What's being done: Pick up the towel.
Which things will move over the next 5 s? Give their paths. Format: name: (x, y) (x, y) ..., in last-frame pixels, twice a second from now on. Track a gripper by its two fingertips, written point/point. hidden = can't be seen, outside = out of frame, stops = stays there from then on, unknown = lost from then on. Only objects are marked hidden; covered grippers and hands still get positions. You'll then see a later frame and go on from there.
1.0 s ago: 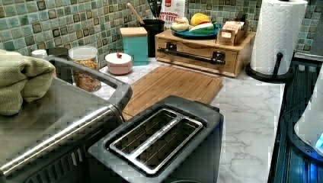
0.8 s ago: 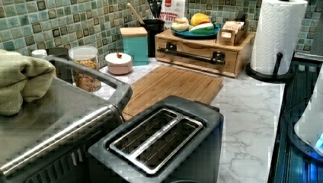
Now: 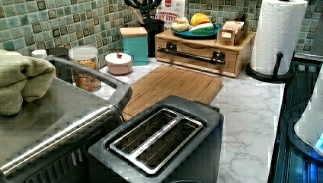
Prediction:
green towel: (21, 81) (21, 81) (21, 81) (21, 81) (21, 81) (21, 81) (18, 81) (11, 80) (3, 71) (7, 67) (21, 47)
black two-finger robot gripper: (144, 24)/(149, 24) (120, 28)/(124, 29) (84, 19)/(92, 20) outside (25, 21)/(67, 36) (15, 38)/(58, 54) (10, 52)/(48, 67) (9, 63)/(34, 74) (2, 55)/(11, 60) (9, 51)/(18, 56) (19, 46)/(28, 51)

